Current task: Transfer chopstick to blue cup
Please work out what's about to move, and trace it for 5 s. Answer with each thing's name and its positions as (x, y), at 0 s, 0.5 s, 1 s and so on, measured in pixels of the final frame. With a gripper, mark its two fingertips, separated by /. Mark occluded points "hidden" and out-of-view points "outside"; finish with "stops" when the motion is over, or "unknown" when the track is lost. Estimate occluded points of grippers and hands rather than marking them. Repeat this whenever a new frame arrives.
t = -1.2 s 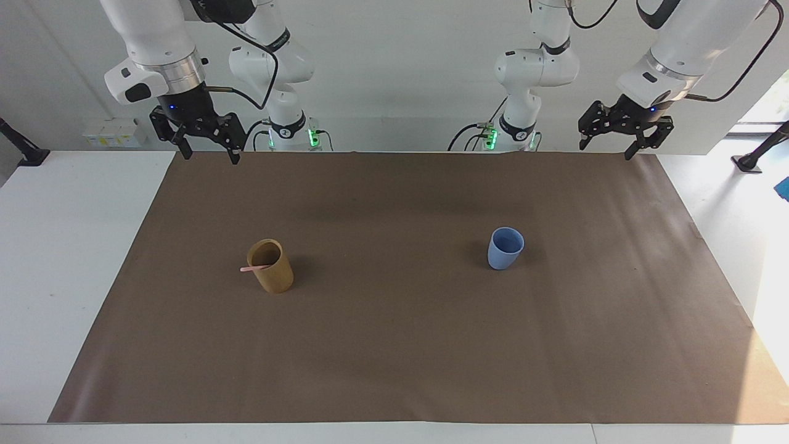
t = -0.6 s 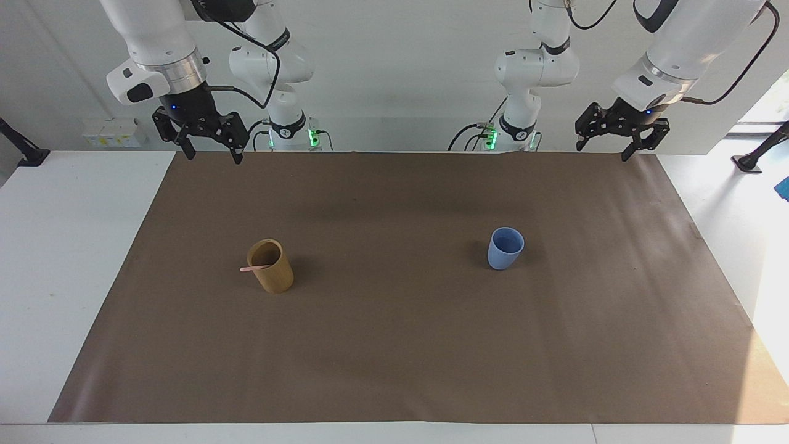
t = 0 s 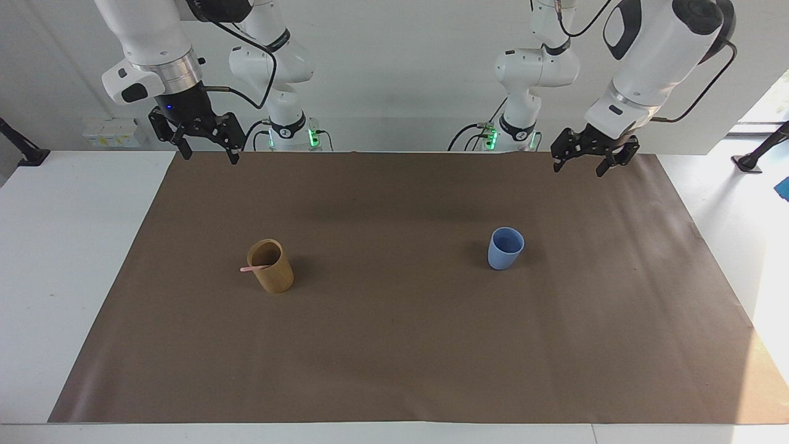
blue cup: (505, 248) (505, 248) (505, 248) (501, 245) (468, 237) (420, 236) (398, 246) stops
pink chopstick: (259, 268) (259, 268) (259, 268) (259, 268) (259, 268) (259, 268) (259, 268) (259, 268) (257, 264) (252, 244) (293, 213)
robot's left gripper: (556, 171)/(595, 175) (522, 220)/(557, 218) (504, 242)/(535, 240) (511, 245)/(513, 245) (484, 233)/(486, 233) (430, 239)/(431, 239) (409, 247)/(411, 247) (404, 242)/(433, 241) (490, 216)/(530, 216) (575, 194)/(616, 199) (624, 174)/(668, 180)
robot's right gripper: (190, 156)/(234, 161) (190, 156)/(234, 161) (190, 156)/(234, 161) (190, 156)/(234, 161) (185, 160)/(229, 165) (184, 218)/(228, 222) (214, 257)/(256, 259) (225, 268)/(258, 269) (242, 276)/(247, 276) (225, 249)/(229, 249) (275, 209)/(279, 208)

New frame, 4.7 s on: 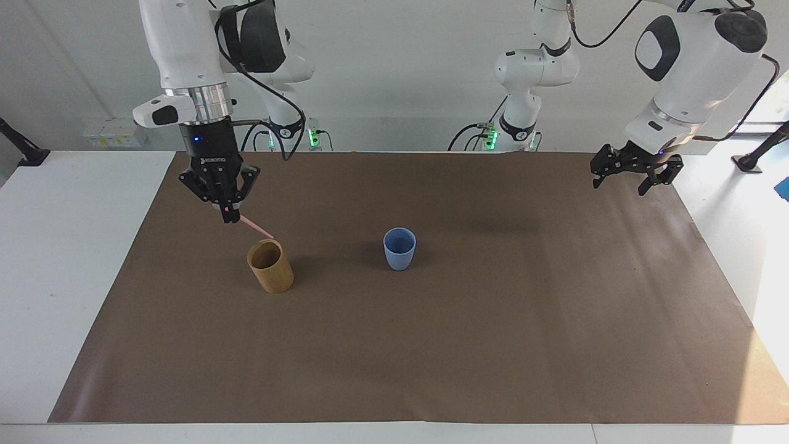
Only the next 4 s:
pink chopstick: (249, 222) (334, 205) (381, 195) (397, 231) (404, 244) (409, 249) stops
robot's left gripper: (598, 185)/(640, 191) (634, 157)/(681, 163) (601, 148)/(646, 153) stops
robot's right gripper: (229, 221)/(234, 221) (322, 202)/(326, 201) (384, 199)/(388, 198) (393, 225)/(397, 224) (383, 228)/(404, 221) (329, 219)/(369, 214) (222, 172)/(263, 179) (177, 159)/(218, 168) (167, 161)/(210, 167)

